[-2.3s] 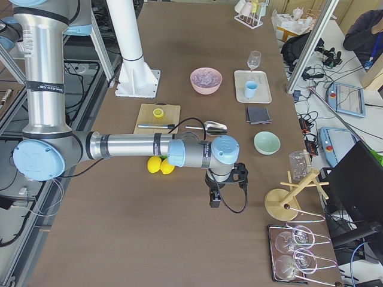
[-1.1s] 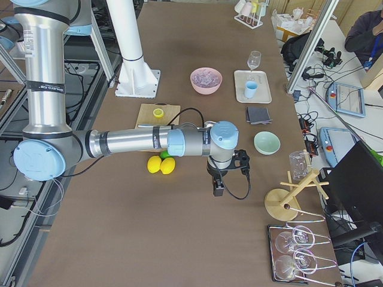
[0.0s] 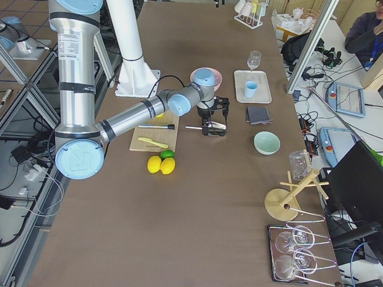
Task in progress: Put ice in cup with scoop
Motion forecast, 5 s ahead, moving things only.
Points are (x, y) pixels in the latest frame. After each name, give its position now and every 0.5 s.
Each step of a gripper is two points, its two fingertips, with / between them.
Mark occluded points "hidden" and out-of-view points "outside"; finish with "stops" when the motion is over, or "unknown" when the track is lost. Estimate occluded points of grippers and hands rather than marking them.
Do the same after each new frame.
robot's left gripper: (223, 6)/(217, 9) (222, 14)/(214, 16) (220, 28)/(210, 28) (222, 36)/(211, 35) (220, 48)/(208, 46) (218, 54)/(206, 52) (216, 54)/(205, 52) (216, 54)/(204, 51) (217, 54)/(205, 51) (220, 54)/(208, 52) (224, 58)/(211, 57)
robot's right gripper: (206, 119)/(205, 133) (195, 112)/(194, 125) (195, 119)/(195, 131) (191, 119)/(191, 132) (188, 123)/(189, 135) (189, 125)/(190, 135) (191, 125)/(191, 134) stops

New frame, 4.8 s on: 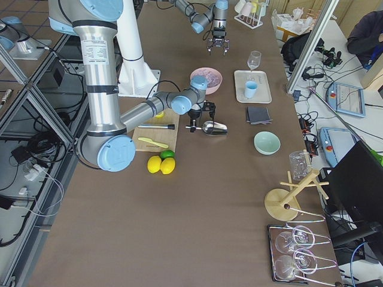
metal ice scoop: (211, 128) (211, 128) (216, 124) (222, 120) (227, 117) (216, 107) (205, 98) (196, 89) (196, 83) (199, 78) (199, 77)
robot's left gripper: (223, 56)/(211, 55) (224, 60)/(211, 59) (221, 63)/(208, 62) (215, 69)/(203, 66) (214, 70)/(201, 68) (214, 70)/(202, 67) (214, 69)/(202, 67) stops
robot's right gripper: (192, 126)/(192, 132) (192, 128)/(192, 130) (191, 123)/(191, 126) (203, 122)/(204, 124) (210, 126)/(212, 128) (208, 120)/(212, 121) (195, 106)/(199, 107) (185, 92)/(189, 94) (187, 82)/(190, 84) (191, 74)/(194, 76) (190, 76)/(193, 78)

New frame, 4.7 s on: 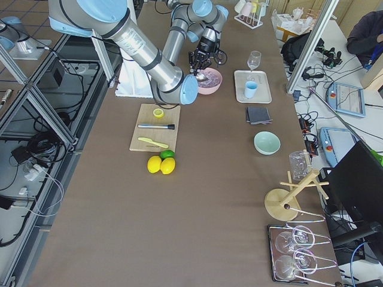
robot's right gripper: (191, 75)/(194, 76) (190, 76)/(193, 78) (189, 77)/(192, 78) (190, 77)/(193, 78) (191, 77)/(194, 79) (193, 78)/(196, 79) (194, 79)/(197, 80) (196, 78)/(199, 80) (195, 82)/(198, 83) stops

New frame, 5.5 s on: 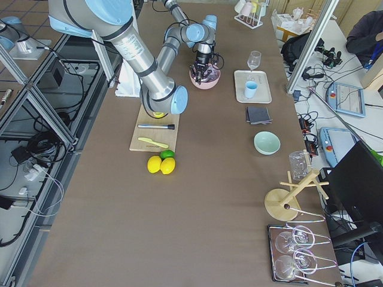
robot's right gripper: (196, 84)/(199, 85) (196, 84)/(199, 85) (196, 86)/(199, 86) (195, 83)/(198, 84) (193, 82)/(196, 82) (194, 79)/(197, 80) (195, 78)/(198, 79) (195, 77)/(198, 78) (192, 75)/(195, 76) (186, 75)/(189, 77) (187, 76)/(189, 77)

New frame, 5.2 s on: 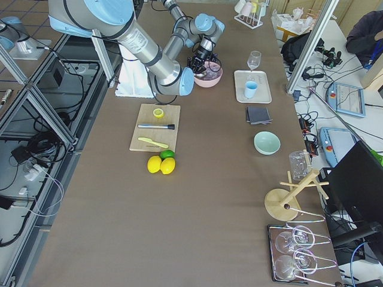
metal ice scoop: (199, 74) (199, 73) (199, 73) (198, 73) (199, 73) (200, 73) (202, 73) (204, 73) (206, 72) (208, 73) (209, 74)
robot's right gripper: (187, 76)/(190, 78) (188, 75)/(190, 77) (187, 75)/(189, 77) (185, 74)/(187, 75) (187, 73)/(190, 75) (189, 76)/(192, 77) (191, 76)/(194, 77) (194, 74)/(196, 76) (196, 76)/(198, 78) (199, 77)/(201, 78) (201, 80)/(204, 81)

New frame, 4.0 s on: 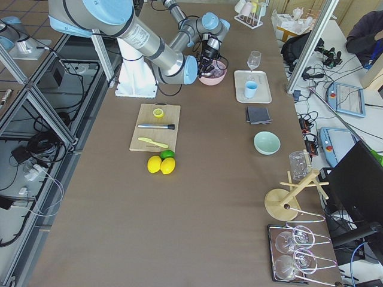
metal ice scoop: (206, 72) (208, 73) (209, 74) (209, 76) (207, 79) (206, 81) (206, 78) (205, 75) (213, 79) (221, 83) (228, 85)
robot's left gripper: (212, 69)/(200, 68) (212, 69)/(200, 68) (212, 69)/(200, 68) (212, 69)/(200, 68) (212, 69)/(200, 68) (212, 69)/(200, 68) (212, 69)/(200, 68) (213, 68)/(201, 66) (214, 64)/(202, 63) (214, 62)/(202, 61) (215, 57)/(203, 56)
robot's right gripper: (196, 76)/(198, 78) (199, 77)/(201, 78) (201, 80)/(204, 81) (200, 84)/(203, 85) (200, 88)/(203, 89) (198, 90)/(201, 90) (196, 88)/(199, 88) (198, 81)/(202, 82) (205, 92)/(208, 94) (207, 94)/(209, 96) (212, 90)/(214, 93)

